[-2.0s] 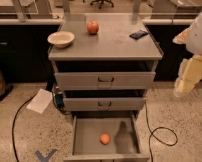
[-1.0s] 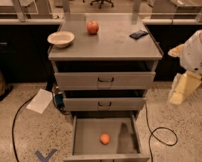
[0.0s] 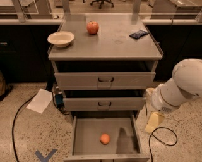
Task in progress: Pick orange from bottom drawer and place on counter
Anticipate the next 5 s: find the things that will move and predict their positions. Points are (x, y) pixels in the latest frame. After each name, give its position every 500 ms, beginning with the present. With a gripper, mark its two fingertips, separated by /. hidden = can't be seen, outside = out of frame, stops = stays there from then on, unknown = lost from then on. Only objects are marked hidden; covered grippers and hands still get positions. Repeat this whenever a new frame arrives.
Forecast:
robot gripper: (146, 132)/(146, 90) (144, 132)/(146, 92) (134, 132)/(143, 96) (128, 134)/(137, 104) (126, 135)/(134, 106) (120, 139)/(127, 112) (115, 143)/(123, 119) (112, 145)/(122, 122) (107, 147)/(116, 126) (102, 150)/(111, 130) (100, 151)/(109, 131)

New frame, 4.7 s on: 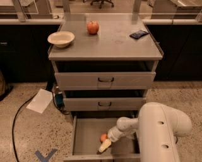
orange: (105, 139) (105, 139) (105, 139) (105, 139) (104, 140) (102, 140) (101, 141) (101, 142) (104, 141) (107, 137) (110, 128)
robot gripper: (100, 151)/(109, 131) (100, 151)/(109, 131) (99, 152)/(108, 132) (98, 152)/(107, 133) (96, 153)/(105, 133) (95, 153)/(102, 134) (96, 150)/(101, 136) (97, 147)/(101, 137) (100, 146)/(103, 136) (103, 143)/(106, 132) (107, 134)/(109, 121)

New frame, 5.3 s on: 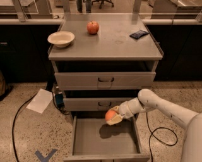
orange: (111, 116) (111, 114) (114, 100) (118, 83) (122, 66) (122, 62) (122, 52) (117, 41) (110, 34) (108, 36) (109, 42)
robot gripper: (108, 123)/(109, 110) (107, 121)/(109, 108) (111, 107)/(111, 93) (115, 90)/(114, 76) (119, 75)/(117, 59) (119, 70)/(117, 55) (118, 60)/(116, 45) (113, 49)/(113, 34) (105, 41)/(108, 27) (103, 42)/(107, 29) (104, 47)/(108, 35)

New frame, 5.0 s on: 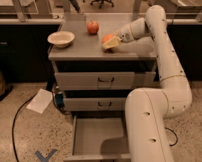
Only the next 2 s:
orange: (109, 42) (110, 42) (110, 42) (107, 41) (104, 40)
robot gripper: (104, 47)/(108, 35) (104, 48)/(109, 36) (104, 48)/(109, 36) (105, 50)/(111, 35) (105, 52)/(114, 35)

